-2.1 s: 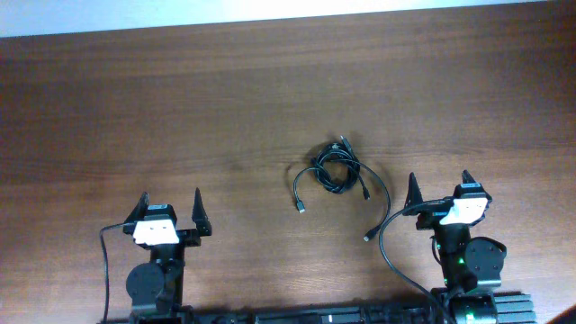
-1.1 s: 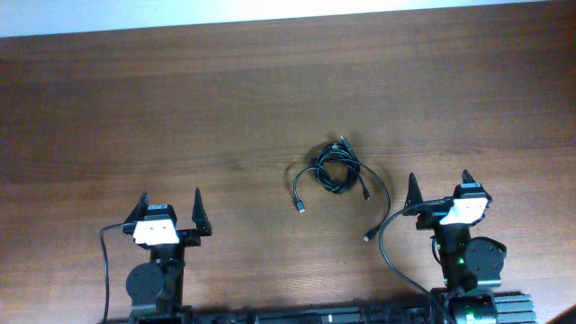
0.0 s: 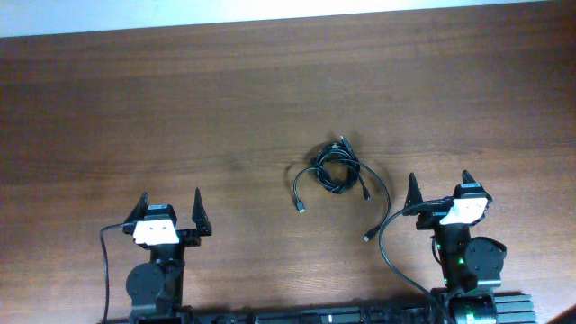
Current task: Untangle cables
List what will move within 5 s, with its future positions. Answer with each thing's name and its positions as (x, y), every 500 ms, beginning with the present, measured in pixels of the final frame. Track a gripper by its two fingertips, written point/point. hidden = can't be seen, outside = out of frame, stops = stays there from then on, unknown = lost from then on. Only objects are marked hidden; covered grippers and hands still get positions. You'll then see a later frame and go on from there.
black cable with small plugs: (344, 175) (344, 175) (344, 175) (344, 175) (347, 178) (310, 160) (301, 154) (300, 150) (299, 146) (277, 132) (279, 140)
kinked black cable: (337, 168) (337, 168) (337, 168) (337, 168) (340, 173) (300, 162) (294, 156) (295, 152) (297, 147) (274, 136) (275, 145)
black cable with silver USB plug: (330, 171) (330, 171) (330, 171) (330, 171) (332, 176) (297, 170) (290, 163) (290, 156) (291, 148) (269, 142) (270, 150)
robot's left gripper: (147, 194)/(196, 190) (146, 193)/(195, 189) (189, 139)/(231, 145) (270, 115)/(310, 127) (330, 154)/(337, 161) (256, 148)/(289, 153) (263, 157)/(263, 157) (276, 136)/(276, 137) (232, 102)/(268, 108) (279, 143)/(279, 144) (261, 127)/(262, 128)
robot's right gripper: (413, 174)/(461, 172) (413, 174)/(461, 172) (413, 174)/(461, 172) (413, 174)/(461, 172) (413, 174)/(461, 172) (389, 183)/(411, 181) (329, 176)/(347, 184) (302, 153)/(319, 153) (315, 142)/(316, 142) (298, 161)/(300, 159) (310, 116)/(318, 126)

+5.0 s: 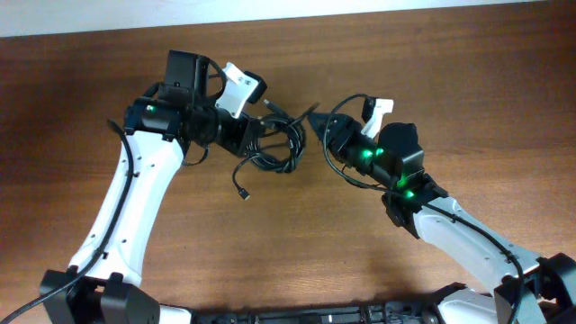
black cable with small plugs: (279, 140) (284, 137) (277, 134) (262, 128) (258, 126) (268, 121) (277, 115) (274, 104) (262, 87) (290, 77) (259, 72)
kinked black cable: (275, 145) (278, 148) (275, 135) (261, 120) (257, 117) (263, 116) (269, 115) (267, 105) (259, 89) (290, 76) (258, 68)
black cable with silver USB plug: (270, 150) (272, 155) (270, 141) (259, 122) (255, 118) (261, 117) (266, 116) (264, 105) (257, 89) (286, 79) (256, 72)
robot's left gripper: (261, 127)/(262, 128) (263, 134)/(264, 134) (264, 125)/(265, 125) (252, 132)/(252, 131) (240, 111)/(241, 111) (274, 116)/(275, 116) (231, 110)/(231, 109) (259, 103)/(259, 101) (232, 42)/(232, 41) (290, 46)/(290, 46) (241, 36)/(241, 35)
robot's right gripper: (310, 116)/(318, 126) (312, 103)/(312, 103) (274, 147)/(299, 139) (242, 167)/(267, 143) (277, 157)/(277, 157) (287, 130)/(308, 132) (284, 127)/(297, 157) (282, 124)/(295, 153) (323, 158)/(353, 172) (244, 155)/(262, 169) (247, 148)/(264, 144)

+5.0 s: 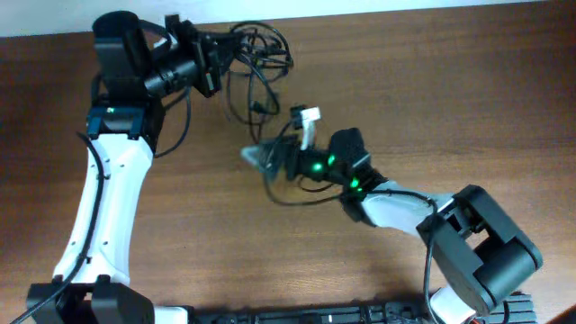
black cable with small plugs: (259, 72) (250, 67) (292, 167) (290, 169) (288, 172) (290, 167) (294, 153) (337, 133) (416, 131) (454, 135) (477, 90)
kinked black cable: (258, 68) (248, 59) (288, 171) (286, 173) (284, 181) (287, 183) (287, 173) (302, 162) (318, 154) (311, 155) (310, 155)
black cable with silver USB plug: (256, 72) (245, 59) (268, 166) (266, 167) (263, 175) (263, 180) (269, 170) (270, 165) (260, 170) (249, 173) (251, 174)
robot's left gripper: (241, 36)/(241, 35) (237, 16)/(237, 16) (219, 129)/(262, 115) (200, 143)/(241, 126) (201, 141)/(241, 124) (184, 142)/(222, 120) (227, 145)/(266, 129) (281, 145)/(281, 145) (168, 165)/(168, 165) (148, 175)/(149, 173) (148, 172)/(149, 171)
robot's right gripper: (247, 148)/(264, 144) (253, 203)/(253, 203) (324, 145)/(352, 139) (305, 152)/(320, 145) (297, 147)/(298, 147) (298, 136)/(322, 124) (305, 109)/(305, 109) (354, 102)/(354, 102) outside (504, 12)/(504, 12) outside

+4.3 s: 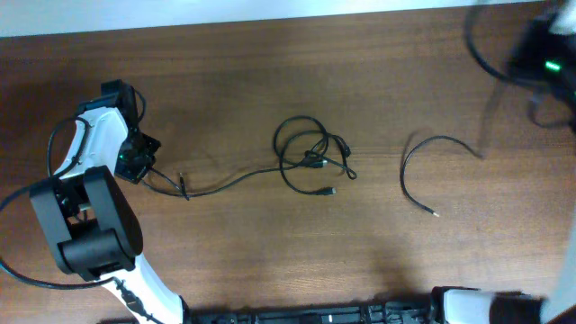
black cable with small plugs: (445, 153) (468, 108) (490, 63) (497, 37) (488, 38) stops
kinked black cable: (311, 155) (311, 155) (310, 155) (310, 155) (310, 155) (323, 140) (427, 135) (560, 155) (565, 156) (549, 187) (549, 187)
black cable with silver USB plug: (248, 173) (250, 173) (253, 174) (251, 175) (248, 175) (250, 175) (251, 179) (248, 186) (248, 186) (248, 186) (253, 184)
robot's left gripper: (143, 176)/(143, 176) (148, 176)/(150, 173) (149, 169)/(150, 167) (196, 157)/(224, 130) (103, 141)/(153, 114) (150, 152)/(191, 126) (226, 169)/(226, 169) (212, 167)/(212, 167) (210, 168)/(213, 167) (179, 120)/(221, 101) (58, 168)/(98, 124)
robot's right gripper: (532, 28)/(532, 28) outside (530, 38)/(535, 40) (411, 80)/(452, 86) (272, 172)/(312, 146) (310, 147)/(310, 147) (527, 15)/(527, 15) outside (548, 137)/(560, 145) (469, 70)/(510, 95) (190, 178)/(223, 158)

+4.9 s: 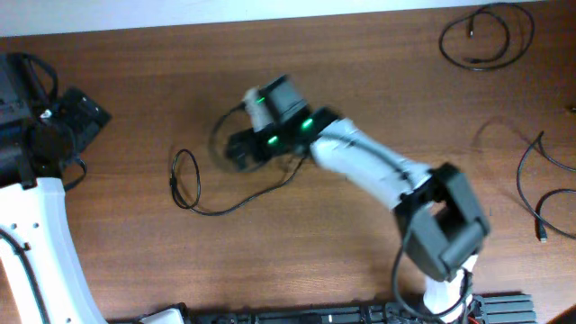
black cable with silver USB plug: (248, 186) (271, 176) (293, 166) (311, 157) (314, 157) (284, 178) (323, 159) (363, 140) (402, 121) (407, 114) (412, 107)
robot's left gripper: (52, 157)/(92, 113) (60, 170)/(100, 126) stops
robot's right gripper: (223, 157)/(257, 143) (209, 183)/(209, 183) (321, 160)/(357, 181) (330, 164)/(360, 189) (370, 159)/(399, 175) (322, 142)/(322, 142) (246, 206)/(281, 188) (265, 194)/(265, 194) (426, 106)/(426, 106) (430, 94)/(456, 71) (456, 150)/(519, 145)

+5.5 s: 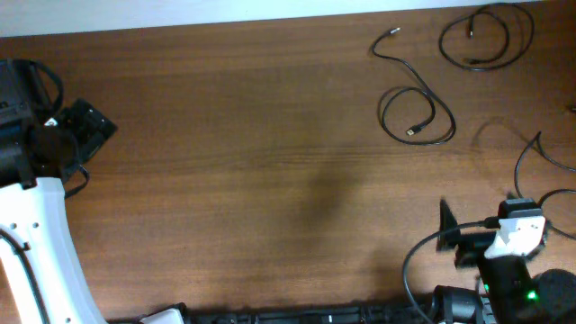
robot's left gripper: (60, 171)/(99, 127) (60, 171)/(99, 127) (60, 171)/(99, 127) (100, 137)/(150, 103) (115, 185)/(161, 160) (151, 196)/(190, 183) (171, 189)/(219, 194) (169, 189)/(218, 194) (158, 190)/(207, 192) (151, 192)/(201, 191) (151, 192)/(201, 191)
robot's right gripper: (443, 199)/(504, 193) (417, 175)/(465, 171) stops

